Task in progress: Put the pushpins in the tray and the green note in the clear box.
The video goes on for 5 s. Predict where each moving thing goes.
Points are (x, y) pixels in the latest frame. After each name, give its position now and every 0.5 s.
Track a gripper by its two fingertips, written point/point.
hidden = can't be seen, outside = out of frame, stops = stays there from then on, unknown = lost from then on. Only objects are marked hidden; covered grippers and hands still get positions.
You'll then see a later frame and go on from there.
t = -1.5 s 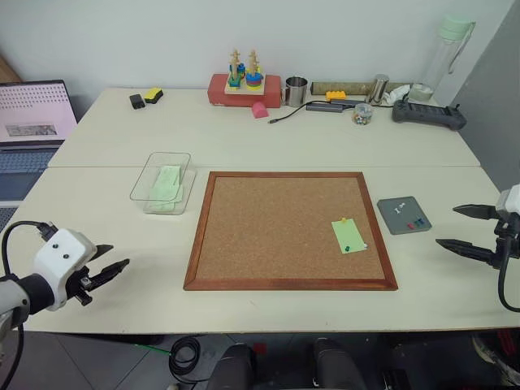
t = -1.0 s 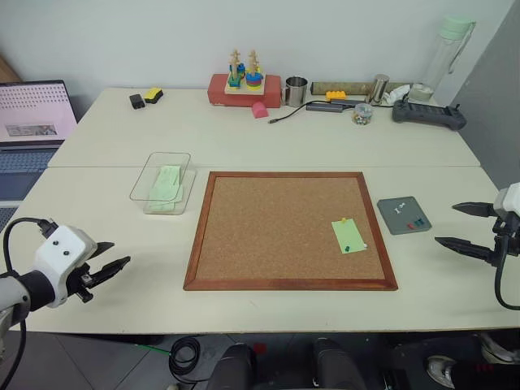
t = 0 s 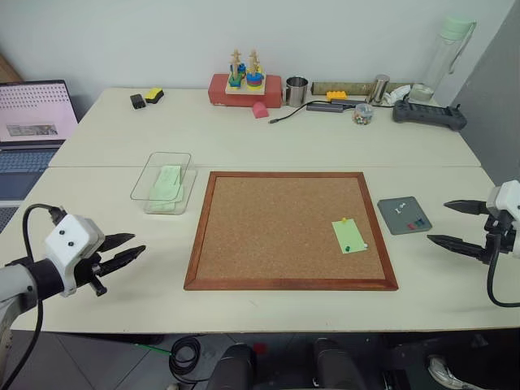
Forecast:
yellow pushpin: (344, 220) (344, 220) (345, 220) (345, 220) hidden hidden hidden hidden (400, 224) hidden hidden
left gripper: (136, 235)/(146, 247) (196, 236)/(202, 245) (256, 237)/(259, 243) (292, 238)/(292, 241) stops
right gripper: (444, 204)/(427, 236) (409, 202)/(394, 233) (374, 201)/(362, 230) (348, 202)/(338, 227) (343, 210)/(340, 222) (341, 214)/(340, 218) (353, 207)/(352, 210) (401, 195)/(398, 199) (407, 208)/(398, 217) (382, 223)/(375, 239) (366, 234)/(361, 251)

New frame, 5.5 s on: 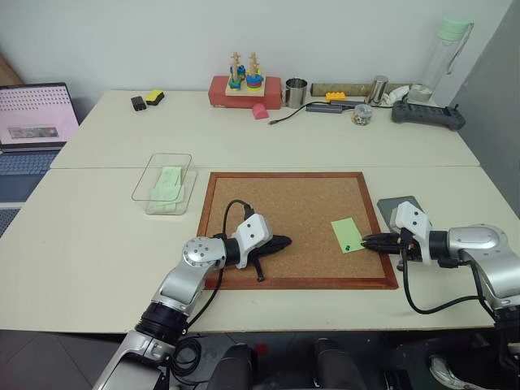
white pushpin: (365, 244) (366, 245) hidden hidden (401, 218) hidden hidden hidden hidden hidden hidden
green pushpin: (348, 248) (348, 249) (348, 249) (348, 249) (348, 249) (348, 249) (348, 249) (347, 249) (345, 244) (349, 229) (340, 211)
green paper note: (348, 235) (349, 236) (349, 236) (348, 237) (348, 237) (348, 237) (348, 237) (348, 237) (345, 232) (349, 216) (340, 194)
left gripper: (292, 239)/(292, 242) (292, 241)/(292, 244) (292, 240)/(292, 243) (291, 241)/(291, 244) (292, 240)/(292, 244) (292, 240)/(292, 243) (292, 240)/(292, 243) (292, 240)/(292, 243) (291, 241)/(291, 244) (276, 223)/(281, 232) (277, 211)/(296, 222)
right gripper: (362, 238)/(361, 245) (363, 242)/(362, 246) (364, 236)/(363, 239) (395, 204)/(392, 208) (396, 211)/(389, 221) (369, 225)/(362, 245) (351, 235)/(345, 256) (344, 246)/(344, 250) (343, 241)/(342, 245) (347, 227)/(346, 230) (338, 209)/(337, 212)

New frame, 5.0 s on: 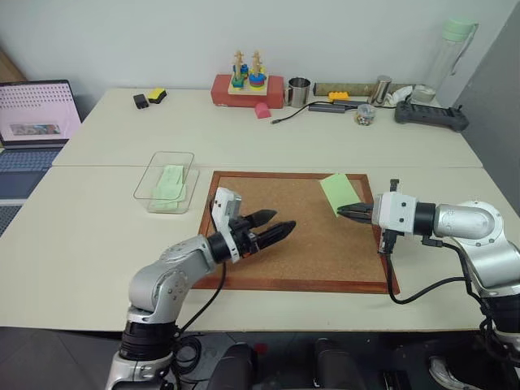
green pushpin: (340, 211) (324, 214) (320, 217) (320, 214) (326, 202) hidden hidden (413, 210) (415, 210) hidden (415, 210)
green paper note: (340, 194) (323, 195) (319, 196) (315, 196) (305, 196) (310, 189) (309, 186) (252, 159) (168, 151) (162, 185) (169, 188)
left gripper: (277, 211)/(296, 222) (322, 190)/(327, 191) (321, 189)/(322, 191) (318, 191)/(320, 193) (307, 191)/(309, 193) (314, 185)/(316, 188) (313, 182)/(314, 184) (256, 156)/(258, 158) (172, 150)/(174, 153) (136, 156)/(154, 154) (136, 154)/(171, 152)
right gripper: (338, 209)/(337, 212) (322, 212)/(322, 215) (318, 214)/(318, 218) (318, 212)/(318, 215) (325, 200)/(325, 202) (411, 209)/(413, 212) (422, 203)/(401, 213) (365, 152)/(354, 184) (333, 148)/(327, 183) (327, 154)/(321, 190) (334, 160)/(327, 194)

